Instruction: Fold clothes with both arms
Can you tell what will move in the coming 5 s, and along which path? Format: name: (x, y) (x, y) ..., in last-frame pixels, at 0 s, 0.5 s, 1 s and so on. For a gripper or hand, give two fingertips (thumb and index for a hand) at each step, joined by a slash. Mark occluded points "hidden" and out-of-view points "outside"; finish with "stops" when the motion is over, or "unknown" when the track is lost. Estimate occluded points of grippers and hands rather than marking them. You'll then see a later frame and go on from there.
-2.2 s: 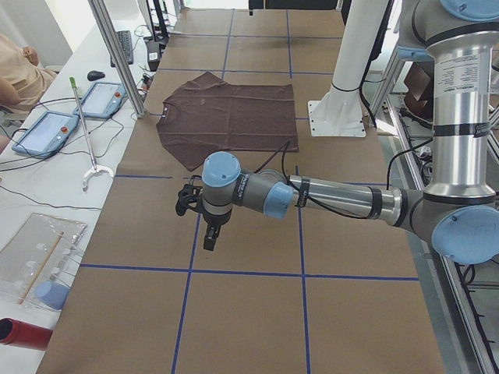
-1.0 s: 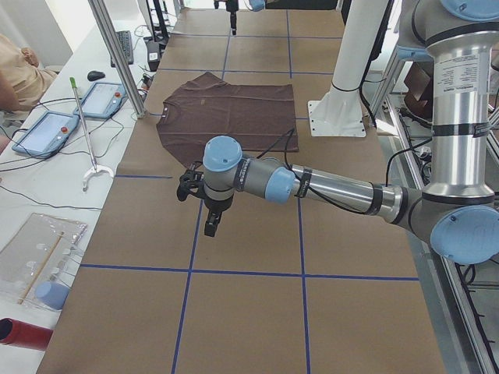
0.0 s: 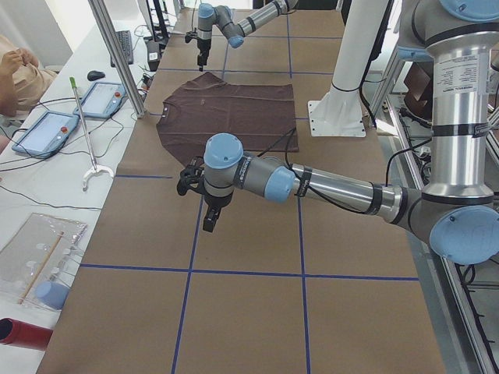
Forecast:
robot's left gripper: (210, 228)/(220, 203) (210, 228)/(219, 203) (209, 227)/(219, 203) (208, 226)/(218, 202) (207, 225)/(217, 200) (206, 223)/(216, 199) (202, 207)/(213, 184) (197, 172)/(206, 152) (188, 167)/(191, 150) (185, 171)/(187, 159) (188, 171)/(189, 165)
robot's right gripper: (202, 72)/(206, 66) (205, 76)/(209, 71) (206, 75)/(208, 71) (205, 74)/(205, 74) (200, 83)/(200, 83) (196, 89)/(196, 89) (188, 90)/(193, 87) (203, 77)/(211, 73) (222, 66)/(229, 63) (227, 62)/(234, 59) (228, 64)/(234, 61)

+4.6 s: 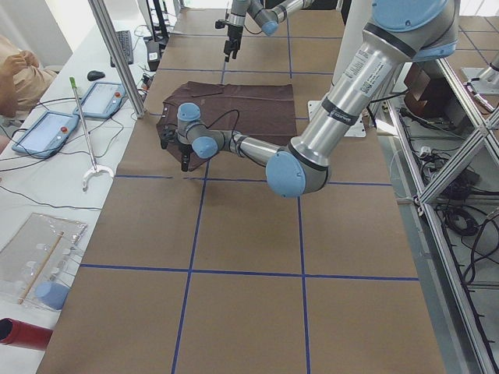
robot's left gripper: (185, 171)/(187, 160) (188, 171)/(189, 166) (192, 165)/(192, 163) (193, 153)/(193, 153) (189, 138)/(189, 138) (187, 131)/(187, 131) (201, 119)/(201, 110) (225, 117)/(224, 100) (238, 121)/(237, 103) stops
robot's right gripper: (227, 62)/(234, 59) (228, 64)/(234, 61) (228, 66)/(235, 63) (229, 68)/(236, 65) (230, 68)/(236, 64) (230, 68)/(236, 64) (231, 68)/(237, 65) (252, 77)/(258, 73) (283, 86)/(289, 81) (287, 88)/(293, 83) (288, 88)/(291, 85)

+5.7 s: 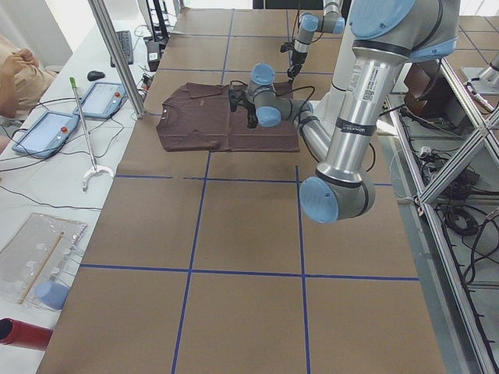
dark brown T-shirt: (227, 118) (227, 118) (227, 118) (227, 118) (228, 117) (229, 116) (231, 115) (232, 112) (223, 113) (214, 114) (211, 114)
person's hand: (24, 63)/(23, 55) (24, 63)/(23, 54) (25, 62)/(23, 53) (25, 61)/(23, 53) (25, 61)/(23, 53) (25, 61)/(23, 52) (24, 61)/(23, 52) (24, 61)/(22, 53) (25, 59)/(29, 58) (27, 58)/(35, 63) (28, 58)/(36, 65)
robot's left gripper: (254, 129)/(251, 112) (279, 144)/(274, 129) (294, 149)/(288, 136) (296, 153)/(290, 141) (297, 154)/(292, 143) (295, 145)/(295, 145) (297, 129)/(297, 129) (287, 112)/(287, 112) (243, 112)/(243, 112) (205, 122)/(205, 121) (188, 133)/(188, 133)
robot's right gripper: (290, 83)/(290, 83) (289, 82)/(290, 82) (289, 82)/(289, 81) (289, 82)/(289, 81) (289, 82)/(289, 81) (290, 81)/(290, 81) (300, 73)/(301, 73) (290, 61)/(290, 61) (257, 64)/(257, 64) (225, 70)/(225, 70) (206, 72)/(207, 72)

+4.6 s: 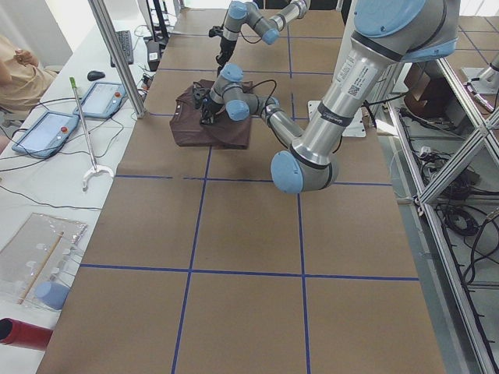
dark brown T-shirt: (213, 115) (211, 114) (209, 114) (208, 113) (208, 113) (208, 113) (208, 113) (208, 113) (208, 113) (218, 108) (231, 102)
person's hand: (27, 58)/(36, 64) (28, 58)/(36, 65) (28, 58)/(37, 65) (28, 58)/(37, 65) (28, 58)/(37, 65) (28, 58)/(37, 65) (29, 58)/(37, 66) (30, 59)/(37, 67) (30, 60)/(37, 68) (24, 56)/(30, 59) (17, 50)/(21, 48)
robot's left gripper: (201, 123)/(201, 123) (187, 134)/(187, 133) (184, 134)/(184, 133) (184, 133)/(184, 132) (183, 138)/(182, 134) stops
robot's right gripper: (221, 70)/(221, 70) (205, 73)/(205, 72) (200, 72)/(200, 72) (198, 70)/(198, 70) (197, 72)/(198, 72) (200, 73)/(204, 70) (222, 76)/(229, 72) (235, 82)/(242, 77) (238, 84)/(244, 79) (243, 81)/(243, 81) (249, 77)/(249, 77)

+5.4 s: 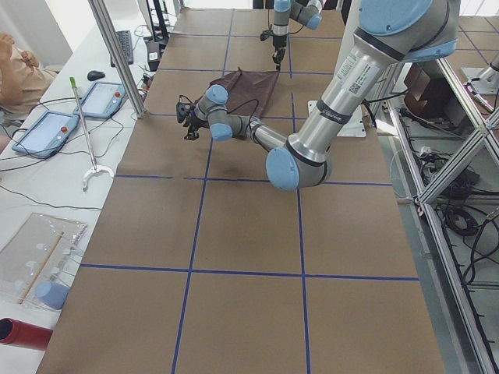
dark brown T-shirt: (242, 97) (251, 97) (261, 97) (263, 97) (263, 97) (259, 99) (247, 107) (234, 114) (224, 120) stops
person's hand: (11, 45)/(13, 38) (16, 53)/(17, 46) (21, 61)/(20, 53) (23, 63)/(23, 55) (24, 63)/(24, 55) (25, 63)/(26, 55) (24, 64)/(26, 57) stops
robot's left gripper: (186, 138)/(185, 127) (209, 128)/(208, 116) (247, 121)/(245, 110) (263, 130)/(260, 122) (260, 132)/(258, 126) (258, 130)/(257, 129) (249, 130)/(249, 130) (207, 131)/(207, 131) (170, 127)/(170, 126) (182, 127)/(180, 118) (191, 128)/(189, 118)
robot's right gripper: (281, 69)/(281, 69) (307, 67)/(309, 64) (281, 64)/(287, 59) (264, 65)/(271, 60) (262, 66)/(269, 61) (262, 66)/(269, 62) (262, 66)/(269, 62) (261, 66)/(268, 62) (259, 68)/(266, 64) (255, 83)/(262, 78) (262, 98)/(264, 90)

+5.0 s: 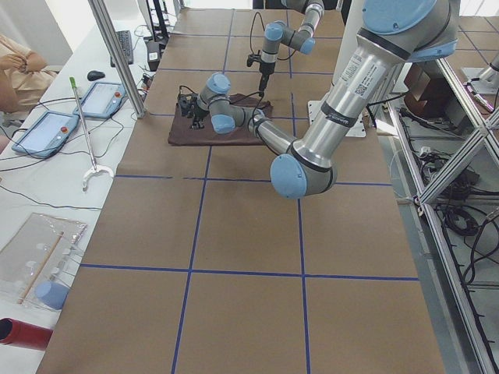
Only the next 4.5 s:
person's hand: (22, 65)/(26, 60) (22, 61)/(27, 55) (24, 61)/(29, 56) (25, 64)/(30, 59) (26, 65)/(29, 58) (25, 63)/(27, 56) (25, 62)/(25, 54) (24, 61)/(23, 52) stops
robot's left gripper: (191, 128)/(189, 118) (191, 127)/(190, 118) (192, 127)/(190, 117) (193, 125)/(191, 115) (194, 123)/(192, 113) (195, 119)/(193, 109) stops
robot's right gripper: (262, 98)/(264, 89) (266, 106)/(264, 96) (267, 108)/(264, 98) (266, 97)/(262, 87) (267, 89)/(263, 79) (265, 99)/(269, 91) (262, 106)/(269, 101) (262, 106)/(269, 102) (265, 105)/(266, 104) (263, 103)/(264, 103)

